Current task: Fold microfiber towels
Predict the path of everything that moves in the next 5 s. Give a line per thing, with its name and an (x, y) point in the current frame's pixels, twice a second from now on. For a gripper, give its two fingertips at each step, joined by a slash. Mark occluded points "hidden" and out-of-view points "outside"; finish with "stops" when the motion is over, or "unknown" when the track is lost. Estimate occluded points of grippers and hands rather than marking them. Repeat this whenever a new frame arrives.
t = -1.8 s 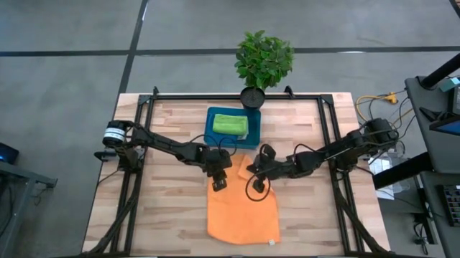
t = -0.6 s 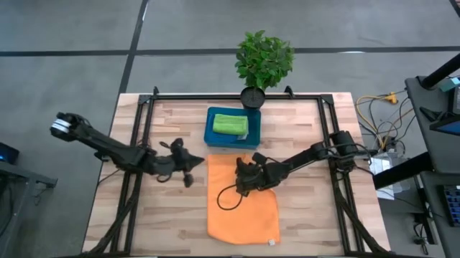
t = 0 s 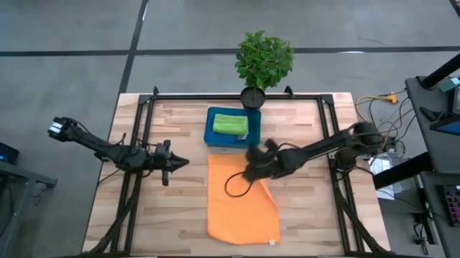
robot's left gripper: (189, 161)/(189, 161) (189, 163)/(189, 163) (190, 164)/(190, 164) (190, 161)/(190, 161) (190, 160)/(190, 160) (191, 155)/(191, 155) (192, 182)/(192, 182) (207, 222)/(207, 222) (202, 229)/(202, 229) (218, 231)/(218, 231) (211, 237)/(210, 238)
robot's right gripper: (247, 158)/(247, 158) (276, 156)/(276, 156) (276, 153)/(276, 153) (274, 154)/(277, 152) (266, 152)/(269, 149) (271, 162)/(273, 159) (264, 198)/(265, 195) (272, 217)/(273, 214) (273, 216)/(273, 214) (276, 220)/(277, 218) (276, 220)/(276, 218)

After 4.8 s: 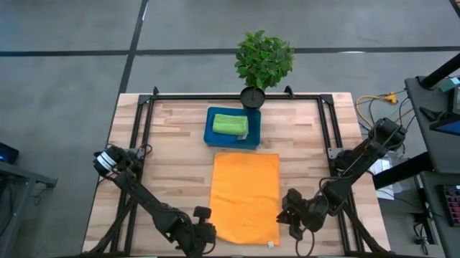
orange microfiber towel: (245, 198) (245, 198) (242, 201) (235, 209) (237, 206) stops
robot's left gripper: (214, 238)/(214, 238) (212, 231)/(209, 238) (212, 232)/(211, 233) (207, 243)/(207, 243) (226, 212)/(226, 212) (227, 208)/(224, 216) (225, 206)/(221, 216) (226, 207)/(221, 215) (230, 205)/(225, 212) (227, 212)/(227, 212) (223, 209)/(223, 209)

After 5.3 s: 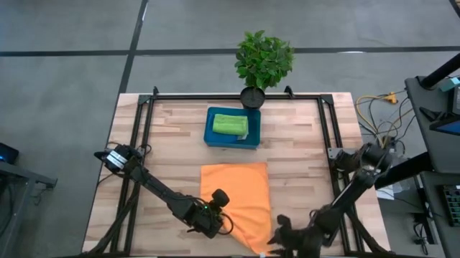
orange microfiber towel: (237, 205) (237, 205) (237, 205) (237, 204) (235, 199) (234, 194) (235, 191) (235, 188) stops
robot's left gripper: (222, 209)/(222, 209) (223, 211)/(223, 211) (222, 211)/(222, 211) (217, 211)/(217, 211) (199, 220)/(199, 220) (201, 205)/(201, 205) (203, 184)/(203, 184) (203, 174)/(203, 174) (204, 169)/(204, 169) (203, 165)/(203, 165) (206, 174)/(207, 181)
robot's right gripper: (268, 250)/(268, 243) outside/(265, 251) (269, 252)/(269, 251) (269, 249)/(269, 249) (268, 236)/(268, 236) (267, 206)/(267, 206) (270, 183)/(270, 183) (267, 172)/(267, 172) (265, 164)/(265, 164) (265, 162)/(265, 161) (261, 169)/(263, 165)

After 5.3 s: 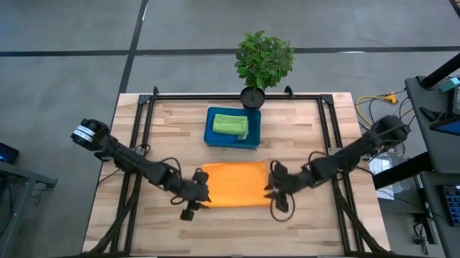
orange microfiber towel: (235, 184) (235, 184) (235, 186) (235, 189) (234, 194) (233, 196) (234, 194) (235, 191) (235, 191) (235, 193) (236, 195)
robot's left gripper: (211, 202)/(209, 207) (210, 203)/(209, 211) (207, 202)/(206, 211) (205, 211)/(205, 211) (203, 202)/(203, 202) (205, 193)/(205, 193) (207, 187)/(207, 187) (209, 170)/(210, 177) (208, 176)/(208, 176) (206, 187)/(206, 187) (210, 209)/(210, 209)
robot's right gripper: (263, 194)/(264, 188) (263, 205)/(264, 199) (266, 205)/(266, 201) (268, 212)/(268, 212) (267, 211)/(267, 211) (266, 199)/(266, 199) (265, 192)/(265, 192) (262, 184)/(263, 180) (262, 202)/(262, 202) (267, 195)/(267, 195) (264, 183)/(264, 183)

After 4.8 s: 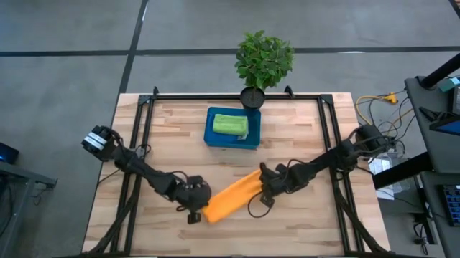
robot's left gripper: (208, 202)/(208, 202) (212, 210)/(212, 210) (212, 210)/(212, 210) (215, 213)/(215, 213) (210, 196)/(210, 196) (219, 218)/(219, 218) (219, 211)/(219, 211) (214, 217)/(214, 217) (220, 219)/(214, 221) (222, 220)/(215, 220) (219, 218)/(219, 218)
robot's right gripper: (266, 187)/(266, 187) (263, 177)/(263, 177) (248, 188)/(248, 188) (253, 190)/(253, 190) (267, 188)/(267, 188) (260, 177)/(260, 177) (261, 172)/(261, 172) (257, 207)/(257, 207) (257, 217)/(257, 217) (255, 213)/(255, 213) (252, 216)/(252, 216)

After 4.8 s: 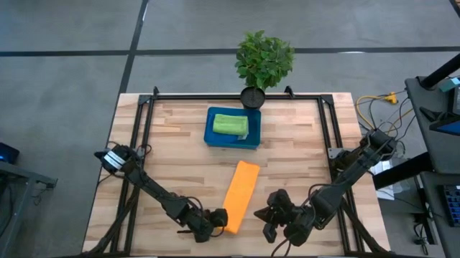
orange microfiber towel: (238, 197) (240, 195) (237, 200) (234, 205) (233, 205) (233, 204) (233, 202) (233, 199) (238, 201) (242, 202) (246, 203)
robot's left gripper: (219, 218)/(216, 218) (222, 218)/(222, 219) (221, 228)/(221, 228) (218, 232)/(218, 232) (217, 226)/(217, 226) (212, 217)/(212, 217) (218, 210)/(218, 210) (226, 193)/(226, 193) (232, 188)/(232, 188) (238, 185)/(238, 185) (248, 190)/(248, 190)
robot's right gripper: (254, 213)/(254, 213) (243, 238)/(243, 238) (240, 241)/(239, 234) (233, 213)/(233, 212) (236, 209)/(236, 209) (234, 211)/(234, 211) (235, 211)/(235, 211) (236, 214)/(236, 214) (237, 217)/(237, 217) stops

